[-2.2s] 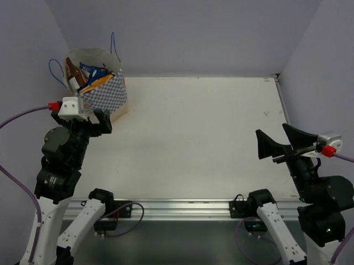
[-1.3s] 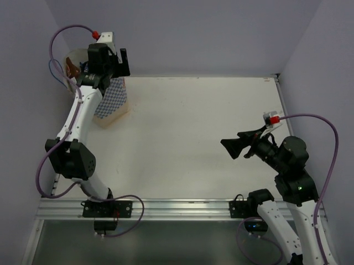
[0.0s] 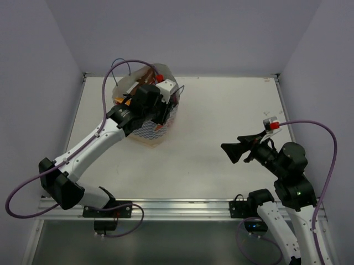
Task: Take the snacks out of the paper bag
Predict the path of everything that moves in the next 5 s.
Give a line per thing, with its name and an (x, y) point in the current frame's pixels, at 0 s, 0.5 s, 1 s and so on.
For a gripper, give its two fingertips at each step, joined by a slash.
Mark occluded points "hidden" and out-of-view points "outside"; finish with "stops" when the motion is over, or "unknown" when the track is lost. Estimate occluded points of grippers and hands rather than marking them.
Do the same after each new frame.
checkered paper bag: (147, 105) (152, 108) (153, 109) (153, 109) (153, 108) (150, 115) (148, 122) (149, 122) (149, 121) stops
blue Kettle crisp packet: hidden hidden (172, 114) (172, 114) (169, 120) (163, 131) (159, 139) (158, 140) (158, 139) (161, 133) (192, 104)
blue and white snack bag: hidden (168, 100) (168, 101) (168, 101) (166, 105) (161, 113) (158, 121) (158, 121) (158, 120) (159, 117) (162, 115)
brown and white chip bag: (143, 83) (151, 86) (153, 88) (153, 88) (153, 89) (153, 96) (153, 102) (154, 102) (154, 102) (152, 100) (150, 100)
blue Burts crisp packet: hidden hidden (147, 101) (147, 101) (145, 103) (144, 112) (143, 120) (143, 120) (143, 120) (143, 118) (144, 117)
orange snack bag: (133, 106) (138, 108) (140, 108) (141, 108) (141, 111) (139, 120) (136, 129) (136, 129) (137, 129) (137, 127) (139, 126)
red crisp packet: hidden hidden (136, 112) (136, 112) (138, 116) (136, 126) (134, 135) (134, 136) (135, 135) (138, 135) (141, 135)
robot's left gripper: (162, 112)/(168, 116) (124, 91)/(140, 95) (119, 87)/(130, 89) (129, 84)/(132, 84) (131, 82)/(131, 82) (133, 88)/(133, 88) (133, 94)/(133, 94) (133, 95)/(133, 95) (133, 95)/(133, 95) (132, 96)/(132, 96) (129, 98)/(129, 98)
robot's right gripper: (223, 144)/(238, 138) (222, 144)/(237, 138) (221, 145)/(235, 138) (218, 145)/(231, 138) (210, 137)/(222, 129) (181, 115)/(195, 106) (160, 123)/(174, 122) (157, 132)/(166, 134) (159, 138)/(162, 139) (158, 127)/(158, 127) (182, 91)/(182, 91)

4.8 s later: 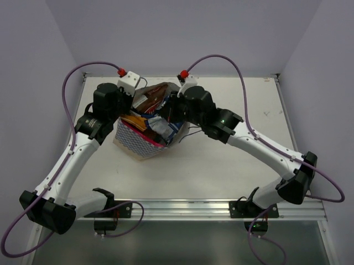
blue Kettle crisp packet: (165, 124) (235, 72) (224, 111) (227, 126) (228, 130) stops
purple snack packet: hidden (174, 119) (174, 119) (174, 119) (174, 119) (174, 120) (172, 120) (175, 106) (190, 74) (211, 119) (201, 147)
robot's left gripper: (130, 98)/(130, 98) (129, 97)/(129, 97) (128, 98)/(128, 98) (128, 98)/(128, 98) (128, 98)/(128, 98) (128, 98)/(128, 98) (128, 99)/(128, 99) (126, 99)/(126, 99) (120, 97)/(120, 97) (122, 93)/(122, 93) (123, 92)/(123, 92)
robot's right gripper: (161, 110)/(161, 110) (231, 68)/(231, 68) (221, 103)/(224, 104) (186, 95)/(203, 92) (168, 107)/(178, 104) (173, 112)/(180, 111) (171, 115)/(175, 114) (175, 104)/(175, 104) (205, 73)/(205, 73) (213, 121)/(213, 121) (197, 144)/(209, 146)

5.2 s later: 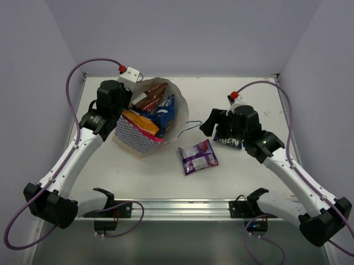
blue and white snack bag: (163, 115) (165, 117) (163, 119) (163, 118) (175, 88) (226, 79) (200, 109) (202, 115) stops
brown and white chip bag: (149, 98) (151, 100) (151, 100) (150, 101) (148, 102) (149, 102) (149, 102) (150, 102) (154, 105) (156, 109) (157, 111)
robot's right gripper: (201, 127)/(216, 127) (167, 90)/(184, 90) (160, 116)/(175, 118) (169, 115)/(169, 115) (184, 81)/(184, 81) (223, 74)/(223, 74) (197, 108)/(202, 108) (204, 95)/(222, 95) (153, 108)/(161, 100) (148, 119)/(152, 114) (150, 116)/(167, 110)

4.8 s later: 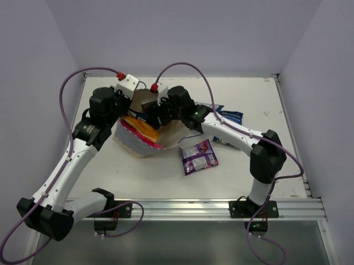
brown and white chip bag: (157, 111) (157, 112) (157, 113) (157, 108) (157, 89) (225, 63) (252, 92) (255, 103) (255, 117) stops
blue Burts crisp packet: (143, 118) (142, 118) (141, 118) (141, 119) (149, 120) (147, 121) (147, 121) (150, 121) (153, 123) stops
robot's left gripper: (128, 97)/(128, 97) (127, 97)/(127, 97) (126, 99)/(126, 99) (123, 99)/(123, 99) (119, 99)/(119, 99) (115, 99)/(115, 99) (116, 99)/(116, 99) (120, 98)/(120, 98) (125, 96)/(125, 96) stops
robot's right gripper: (147, 122)/(155, 115) (153, 95)/(173, 98) (156, 100)/(169, 106) (164, 104)/(164, 104) (172, 82)/(172, 82) (236, 61)/(236, 61) (261, 86)/(261, 86) (271, 89)/(284, 104) (178, 104)/(194, 96) (145, 129)/(158, 117) (157, 116)/(170, 109)

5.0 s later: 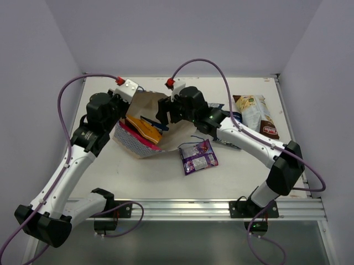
checkered paper bag: (153, 124) (150, 124) (151, 123) (149, 120) (147, 118) (147, 118) (148, 119) (147, 121) stops
blue Burts crisp packet: (154, 124) (151, 122) (154, 110) (187, 85) (228, 146) (226, 157) (226, 160) stops
orange snack bag: (143, 129) (141, 131) (142, 129) (140, 125) (138, 123) (138, 123) (140, 125) (142, 124) (151, 116) (164, 102) (204, 68)
robot's left gripper: (126, 98)/(126, 98) (126, 98)/(126, 98) (124, 98)/(124, 98) (115, 97)/(115, 97) (112, 96)/(112, 96) (115, 95)/(115, 95) (119, 95)/(119, 95) (119, 96)/(119, 96) (117, 97)/(117, 97) (117, 99)/(117, 99) (117, 100)/(117, 100)
robot's right gripper: (157, 116)/(170, 109) (152, 131)/(163, 124) (157, 113)/(157, 113) (204, 85)/(204, 85) (234, 141)/(234, 141) (206, 141)/(225, 139) (156, 115)/(170, 104) (129, 129)/(138, 120) (147, 121)/(147, 121) (173, 90)/(173, 90) (219, 44)/(219, 44)

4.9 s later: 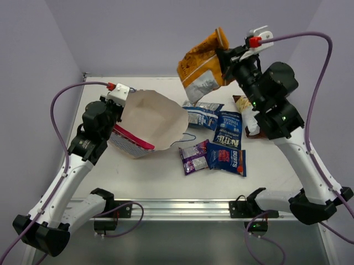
orange snack bag: (204, 66) (202, 74) (208, 84) (218, 94) stops
red crisp packet: (134, 137) (134, 137) (134, 137) (134, 137) (134, 137) (133, 138) (133, 139) (132, 140) (132, 141) (132, 141) (140, 132)
robot's right gripper: (217, 49)/(217, 49) (201, 57)/(201, 57) (218, 70)/(228, 74) (221, 67)/(240, 70) (153, 120)/(166, 107) (132, 136)/(143, 123) (134, 135)/(135, 134) (136, 132)/(142, 125) (124, 135)/(135, 120) (119, 142)/(129, 129) (131, 135)/(131, 135)

